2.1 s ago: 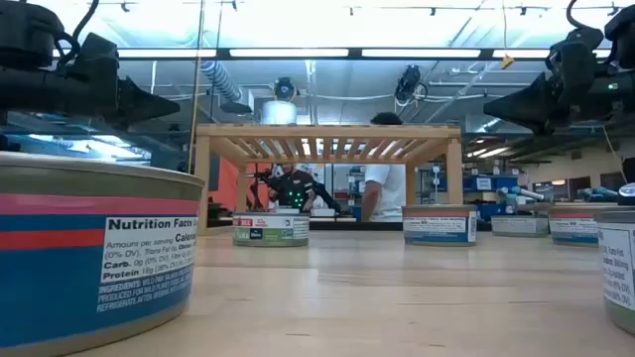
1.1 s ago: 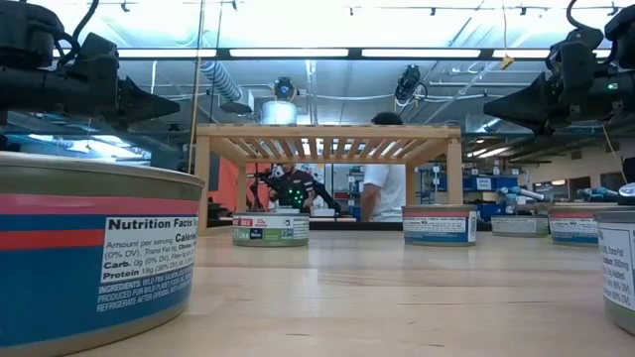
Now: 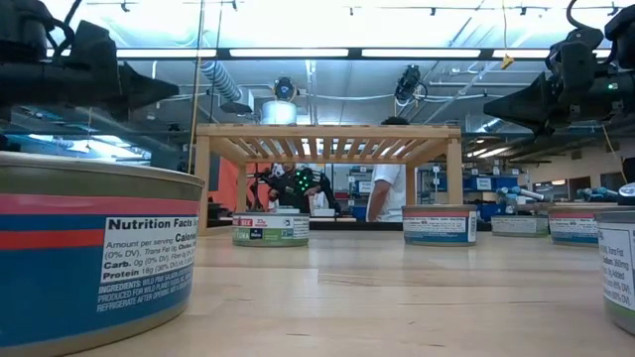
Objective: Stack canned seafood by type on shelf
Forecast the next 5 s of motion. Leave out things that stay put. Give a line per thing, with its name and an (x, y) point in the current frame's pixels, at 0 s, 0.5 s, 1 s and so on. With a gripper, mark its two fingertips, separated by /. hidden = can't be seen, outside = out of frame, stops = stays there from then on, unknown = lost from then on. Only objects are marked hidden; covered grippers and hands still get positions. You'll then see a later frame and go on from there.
robot's left gripper: (179, 89)/(179, 89) (179, 85)/(179, 84) (164, 6)/(163, 6) (192, 53)/(192, 53) (192, 51)/(192, 51) (265, 39)/(265, 38) (384, 76)/(384, 76) (423, 158)/(423, 158) (434, 148)/(435, 148) (437, 176)/(439, 178) (434, 202)/(434, 207)

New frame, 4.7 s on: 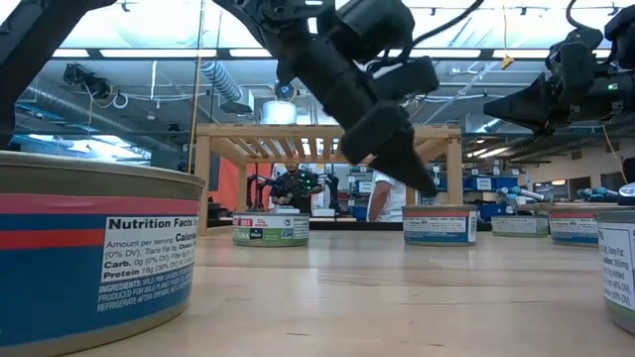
blue and pink salmon can: (440, 225) (440, 225) (435, 225) (421, 222) (432, 181) (477, 126) (471, 162) (464, 190) (458, 199) (458, 202) (454, 205)
robot's left gripper: (435, 192)/(435, 196) (433, 210)/(433, 215) (433, 214)/(433, 215) (423, 202)/(423, 202) (440, 134)/(440, 134) (474, 57)/(474, 57) (470, 100)/(470, 100) (462, 126)/(462, 126) (456, 146)/(457, 143) (456, 154)/(458, 141) (450, 162)/(451, 150)

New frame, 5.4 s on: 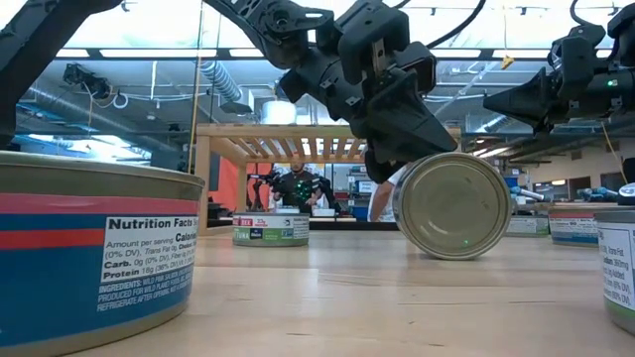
robot's left gripper: (451, 160)/(452, 148) (443, 108)/(443, 98) (447, 72)/(447, 71) (358, 28)/(358, 28) (296, 38)/(296, 38) (297, 39)/(296, 39) (295, 45)/(294, 45) (289, 41)/(288, 40) (285, 44)/(284, 43) stops
robot's right gripper: (482, 105)/(482, 107) (482, 104)/(482, 106) (482, 101)/(482, 103) (483, 90)/(482, 91) (473, 85)/(473, 85) (462, 65)/(462, 65) (445, 12)/(443, 16) (441, 41)/(437, 54) (439, 112)/(432, 126) (461, 145)/(446, 150) (465, 168)/(448, 168)

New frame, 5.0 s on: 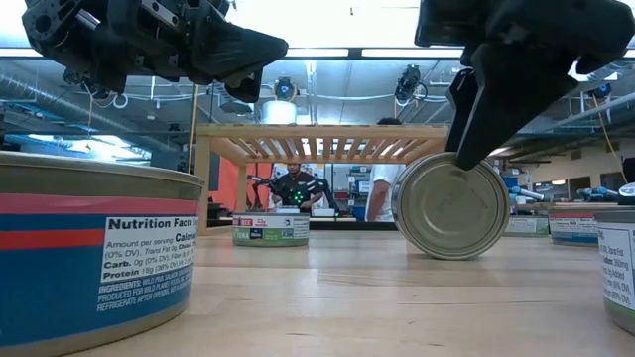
blue and pink salmon can: (450, 206) (450, 206) (443, 206) (427, 140) (410, 93) (394, 69) (386, 97) (398, 119) (400, 123) hidden hidden
robot's left gripper: (284, 46)/(284, 45) (284, 46)/(284, 46) (284, 46)/(284, 45) (283, 51)/(283, 51) (283, 52)/(282, 51) (283, 52)/(282, 52) (284, 54)/(283, 53) (284, 60)/(284, 59) stops
robot's right gripper: (465, 168)/(448, 168) (469, 169)/(455, 170) (461, 169)/(450, 171) (448, 102)/(434, 108) (416, 17)/(410, 16) (402, 65)/(402, 52) (385, 89)/(386, 77) (400, 124)/(398, 111) (397, 129)/(398, 116) (394, 134)/(394, 120) (382, 100)/(384, 91)

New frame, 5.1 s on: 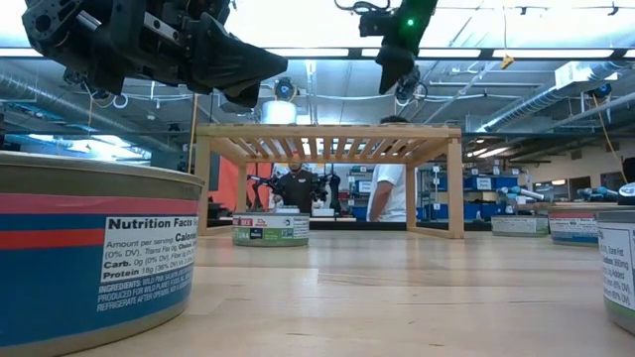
robot's left gripper: (284, 63)/(283, 62) (284, 63)/(283, 62) (284, 63)/(283, 62) (284, 63)/(283, 62) (284, 63)/(283, 62) (284, 63)/(283, 62) (284, 64)/(283, 63) (283, 67)/(282, 66) (283, 67)/(282, 67) (285, 80)/(284, 79) (286, 94)/(286, 94)
robot's right gripper: (381, 95)/(384, 90) (388, 114)/(388, 114) (400, 130)/(400, 130) (404, 132)/(404, 132) (400, 130)/(400, 130) (400, 130)/(400, 130) (389, 134)/(390, 134) (387, 137)/(387, 137) (389, 137)/(389, 137) (387, 107)/(387, 108) (375, 70)/(375, 70)

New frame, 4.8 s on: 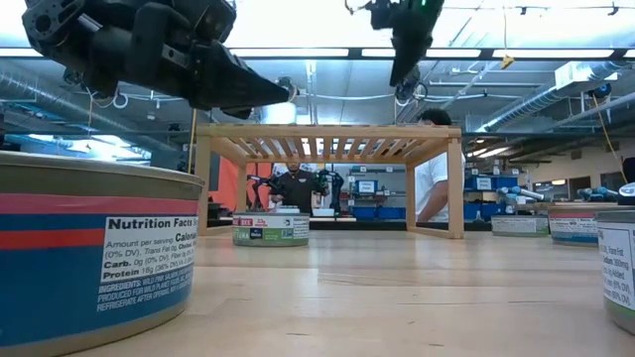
robot's left gripper: (286, 95)/(286, 94) (284, 97)/(283, 97) (276, 103)/(276, 102) (197, 151)/(196, 151) (127, 160)/(126, 160) (108, 196)/(108, 197) (116, 205)/(113, 210) (111, 217)/(110, 222) (114, 213)/(114, 213) (126, 186)/(126, 186) (147, 185)/(140, 182)
robot's right gripper: (390, 84)/(390, 84) (368, 59)/(368, 59) (405, 92)/(405, 92) (421, 145)/(421, 146) (433, 126)/(433, 126) stops

